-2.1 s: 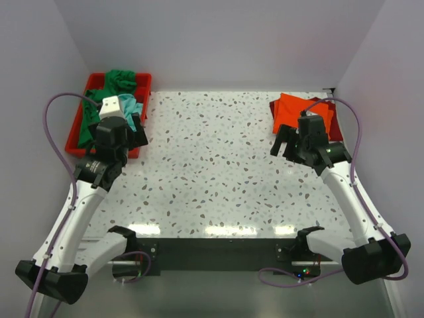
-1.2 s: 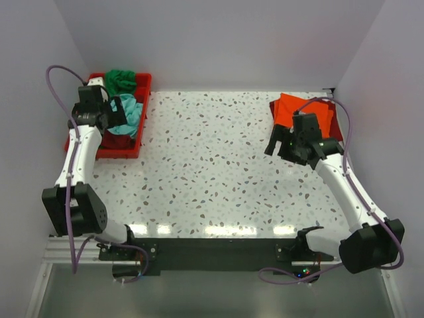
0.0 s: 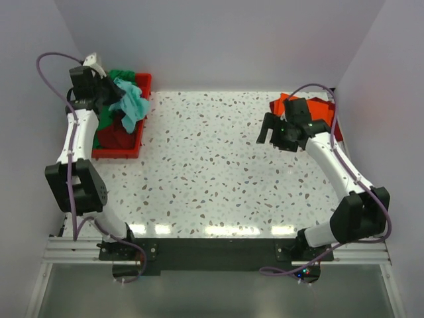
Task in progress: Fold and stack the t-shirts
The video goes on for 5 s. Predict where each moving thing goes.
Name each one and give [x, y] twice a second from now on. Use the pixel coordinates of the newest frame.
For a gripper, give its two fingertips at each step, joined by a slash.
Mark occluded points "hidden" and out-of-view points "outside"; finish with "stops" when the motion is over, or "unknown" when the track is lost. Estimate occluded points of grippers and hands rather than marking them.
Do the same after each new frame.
teal t-shirt: [130, 103] [190, 97] [205, 166] [208, 170] [208, 170] [208, 170] [208, 170] [204, 169] [196, 167] [188, 164] [187, 164]
robot's left gripper: [125, 92]/[125, 92] [165, 46]/[165, 46] [167, 153]/[180, 149] [177, 182]/[192, 180] [200, 188]/[215, 189] [206, 185]/[217, 185] [204, 187]/[215, 188] [210, 190]/[210, 190] [171, 123]/[171, 123] [152, 130]/[152, 130] [151, 131]/[151, 131]
robot's right gripper: [258, 141]/[279, 147] [264, 145]/[285, 151] [267, 163]/[288, 169] [249, 179]/[268, 182] [248, 177]/[267, 181] [248, 176]/[267, 180] [248, 177]/[267, 181] [248, 176]/[268, 179] [242, 177]/[261, 180] [216, 189]/[229, 188] [210, 206]/[221, 205]

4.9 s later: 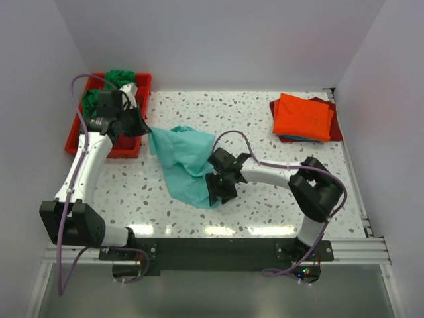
teal t-shirt: [187, 164] [187, 163] [199, 151] [201, 120] [210, 103] [204, 126] [207, 91] [224, 83] [212, 147] [213, 182] [214, 180]
robot's left gripper: [150, 131]/[150, 131] [154, 131]/[154, 131] [156, 119]/[156, 119] [152, 65]/[152, 65] [133, 56]/[133, 56] [139, 60]/[139, 60] [155, 29]/[155, 29] [140, 39]/[140, 39] [132, 62]/[132, 62] [179, 107]/[188, 98] [177, 128]/[189, 122]
robot's right gripper: [211, 204]/[222, 203] [214, 202]/[214, 202] [254, 159]/[254, 159] [264, 108]/[264, 108] [292, 87]/[292, 87] [288, 89]/[288, 89] [280, 68]/[280, 68] [312, 81]/[312, 81] [327, 110]/[327, 110] [277, 139]/[293, 144] [251, 153]/[269, 157]

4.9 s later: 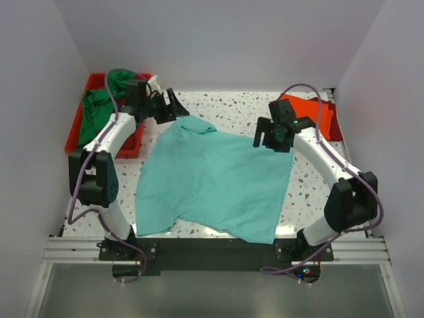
teal t-shirt: [214, 180] [214, 180] [214, 176] [216, 165] [219, 161] [219, 161] [219, 161] [221, 158] [227, 151] [231, 149] [231, 149]
robot's left gripper: [177, 119]/[189, 114] [176, 147]/[189, 142] [177, 149]/[190, 144] [184, 134]/[196, 130] [188, 128]/[200, 124] [177, 116]/[192, 115] [176, 142]/[190, 140] [179, 138]/[192, 136] [190, 129]/[203, 128] [195, 125]/[208, 124] [168, 141]/[179, 140]
robot's right gripper: [255, 146]/[274, 150] [248, 168]/[266, 172] [251, 171]/[268, 175] [254, 154]/[271, 159] [254, 146]/[271, 150] [241, 158]/[260, 161] [245, 167]/[263, 171] [251, 167]/[269, 172] [258, 159]/[276, 165] [265, 154]/[283, 160] [265, 149]/[283, 155]

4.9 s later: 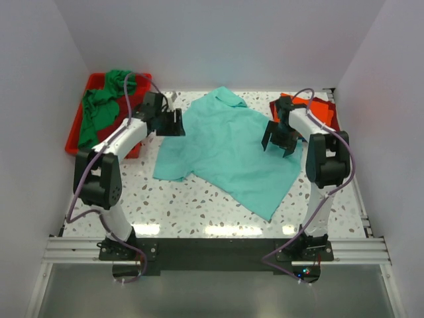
robot's left gripper: [173, 134]/[185, 134] [151, 160]/[156, 159] [152, 169]/[157, 169] [152, 174]/[156, 174] [158, 176]/[158, 176] [159, 175]/[159, 175] [161, 174]/[161, 174] [160, 173]/[160, 173] stops
robot's right gripper: [265, 150]/[283, 156] [259, 154]/[277, 160] [257, 159]/[275, 164] [255, 162]/[274, 167] [255, 169]/[274, 174] [256, 194]/[275, 198] [264, 210]/[275, 212] [264, 212]/[270, 213] [271, 213]/[271, 213] [270, 211]/[270, 211] [268, 221]/[268, 221]

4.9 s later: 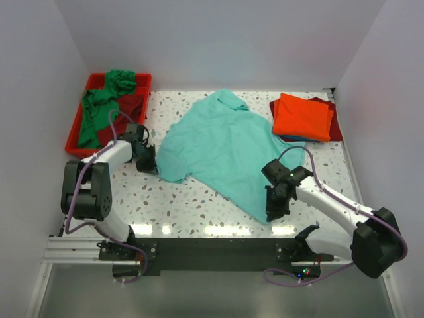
robot's left gripper: [158, 173]/[158, 173] [151, 169]/[151, 169] [149, 156]/[149, 156] [169, 139]/[169, 139] [181, 117]/[181, 117] [192, 115]/[192, 115] [197, 109]/[197, 109] [198, 113]/[208, 112] [181, 126]/[193, 125] [168, 139]/[178, 137] [172, 141]/[178, 140]
robot's right gripper: [268, 220]/[268, 220] [269, 225]/[269, 225] [272, 220]/[272, 220] [281, 210]/[281, 210] [285, 199]/[285, 199] [286, 188]/[286, 188] [290, 187]/[290, 187] [290, 185]/[294, 186] [275, 166]/[287, 169] [263, 183]/[274, 185] [263, 190]/[273, 192]

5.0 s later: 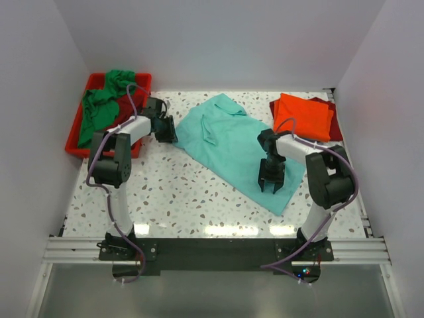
teal t-shirt: [239, 151] [240, 156] [241, 160] [241, 164] [241, 164] [234, 168] [231, 171] stops
robot's left gripper: [172, 141]/[178, 140] [170, 140]/[174, 139] [165, 143]/[169, 142] [181, 134]/[186, 134] [187, 140]/[191, 140] [177, 150]/[181, 149] [169, 154]/[177, 154] [181, 150]/[189, 151] [194, 154]/[201, 156] [209, 150]/[216, 151] [187, 139]/[194, 138]
robot's right gripper: [263, 191]/[273, 192] [262, 195]/[272, 197] [259, 207]/[269, 208] [258, 203]/[269, 203] [253, 196]/[264, 196] [248, 202]/[259, 201] [244, 202]/[256, 200] [245, 192]/[258, 191] [247, 189]/[260, 189] [249, 190]/[262, 190] [256, 189]/[270, 191]

